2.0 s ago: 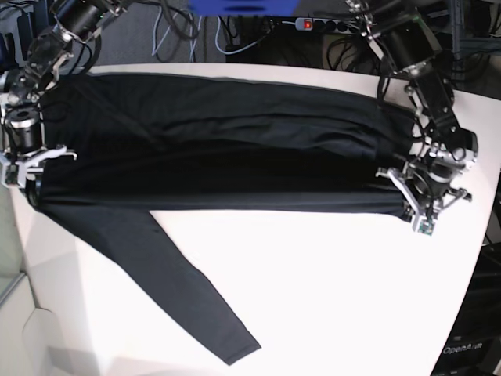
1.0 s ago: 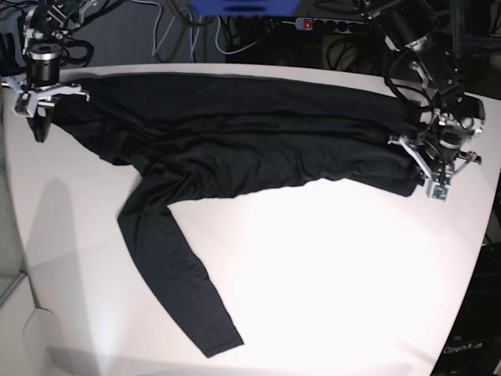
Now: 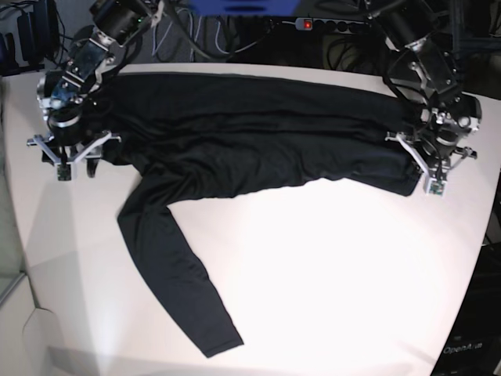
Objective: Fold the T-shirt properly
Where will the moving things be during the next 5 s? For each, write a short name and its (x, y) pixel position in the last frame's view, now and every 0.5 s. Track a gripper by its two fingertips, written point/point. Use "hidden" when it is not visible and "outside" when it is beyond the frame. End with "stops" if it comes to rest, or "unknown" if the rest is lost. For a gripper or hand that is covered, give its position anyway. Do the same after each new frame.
robot's left gripper: (418, 165)/(417, 165) (416, 164)/(414, 164) (416, 164)/(414, 164) (416, 168)/(415, 167) (416, 168)/(415, 168) (416, 168)/(415, 168) (413, 168)/(412, 168) (415, 169)/(414, 168) (417, 167)/(416, 167) (437, 165)/(435, 165) (444, 156)/(442, 155)
robot's right gripper: (96, 174)/(74, 174) (138, 184)/(115, 192) (144, 161)/(121, 170) (153, 155)/(131, 164) (164, 167)/(161, 168) (133, 189)/(131, 190) (127, 161)/(125, 162) (75, 156)/(73, 156) (85, 121)/(83, 121) (88, 111)/(86, 111) (89, 99)/(87, 99)

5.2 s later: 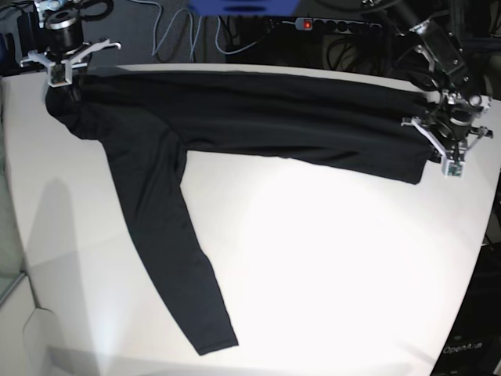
robot's left gripper: (437, 148)/(435, 148) (430, 134)/(428, 134) (434, 135)/(424, 133) (439, 138)/(422, 136) (448, 146)/(430, 145) (447, 149)/(430, 149) (448, 147)/(431, 146) (465, 132)/(448, 132) (465, 138)/(449, 138) stops
robot's right gripper: (81, 97)/(80, 97) (68, 104)/(65, 104) (71, 99)/(60, 100) (48, 120)/(31, 118) (52, 132)/(25, 128) (65, 151)/(39, 148) (114, 207)/(88, 211) (141, 257)/(117, 261) (156, 252)/(133, 254) (157, 246)/(139, 248) (149, 247)/(148, 247)

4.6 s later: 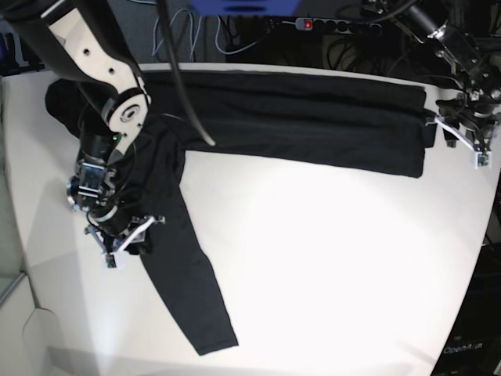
black long-sleeved T-shirt: (217, 151) (217, 151) (218, 150) (220, 142) (228, 135) (236, 128) stops
robot's left gripper: (465, 139)/(449, 140) (466, 139)/(449, 140) (468, 135)/(451, 136) (467, 138)/(450, 138) (468, 140)/(451, 141) (465, 140)/(448, 140) (465, 141)/(448, 141) (465, 141)/(448, 141) (465, 141)/(449, 141) (467, 191)/(446, 191) (318, 293)/(296, 279)
robot's right gripper: (154, 247)/(142, 248) (149, 247)/(148, 247) (155, 247)/(153, 247) (137, 229)/(135, 229) (213, 177)/(211, 179) (300, 139)/(298, 140) (305, 115)/(304, 117) (310, 102)/(308, 104) (319, 89)/(299, 118) (202, 159)/(174, 179) (86, 154)/(56, 162)

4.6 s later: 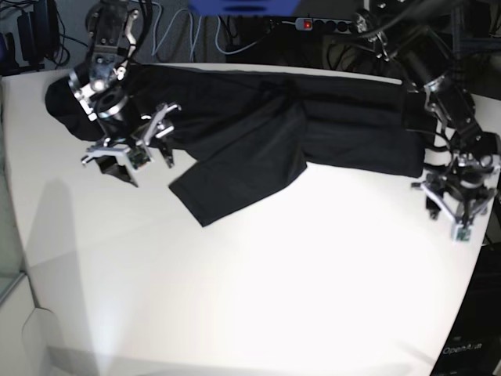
robot's left gripper: (452, 213)/(430, 210) (282, 276)/(263, 257) (203, 229)/(195, 204) (211, 209)/(208, 184) (196, 195)/(179, 175) (207, 187)/(188, 171) (195, 187)/(175, 173) (197, 188)/(178, 174) (189, 183)/(189, 182) (196, 203)/(195, 202) (283, 170)/(282, 170)
robot's right gripper: (174, 162)/(145, 179) (72, 148)/(42, 154) (62, 144)/(32, 148) (64, 147)/(34, 151) (74, 152)/(44, 156) (75, 152)/(44, 157) (77, 153)/(47, 158) (79, 155)/(49, 160) (79, 155)/(49, 160) (78, 155)/(48, 160) (83, 156)/(53, 162)

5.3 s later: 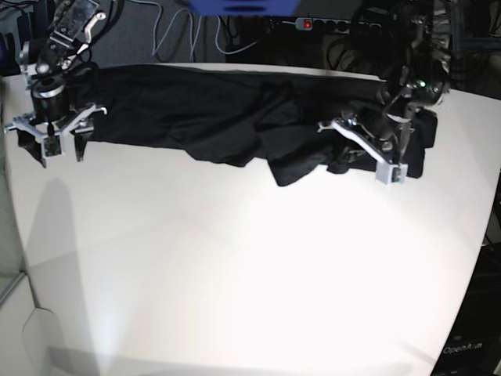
robot's left gripper: (338, 154)/(336, 154) (383, 138)/(382, 138) (419, 135)/(418, 135) (411, 123)/(410, 123) (443, 135)/(442, 135) (437, 124)/(436, 124) (438, 126)/(432, 126) (432, 170)/(416, 169) (429, 120)/(414, 118) (442, 94)/(427, 90) (444, 134)/(428, 132)

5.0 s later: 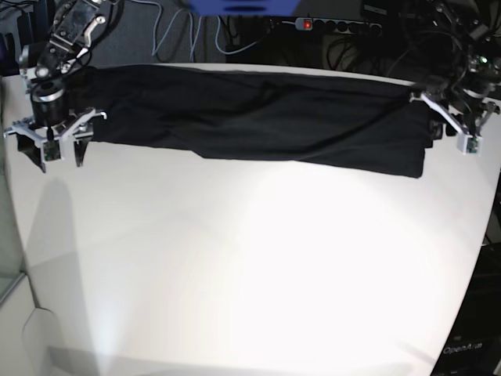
black long-sleeved T-shirt: (245, 117) (245, 118) (245, 118) (245, 118) (245, 120) (244, 123) (243, 127) (242, 129) (242, 129) (242, 129) (236, 130)
robot's left gripper: (444, 129)/(429, 127) (423, 132)/(408, 129) (425, 135)/(410, 133) (429, 140)/(414, 137) (433, 141)/(418, 138) (434, 146)/(419, 143) (450, 146)/(433, 144) (458, 113)/(436, 113) (438, 128)/(413, 130) (419, 129)/(397, 131) (404, 137)/(382, 138)
robot's right gripper: (83, 162)/(52, 168) (82, 158)/(51, 164) (80, 142)/(54, 145) (75, 125)/(74, 125) (93, 121)/(91, 121) (81, 143)/(80, 143) (74, 147)/(73, 147) stops

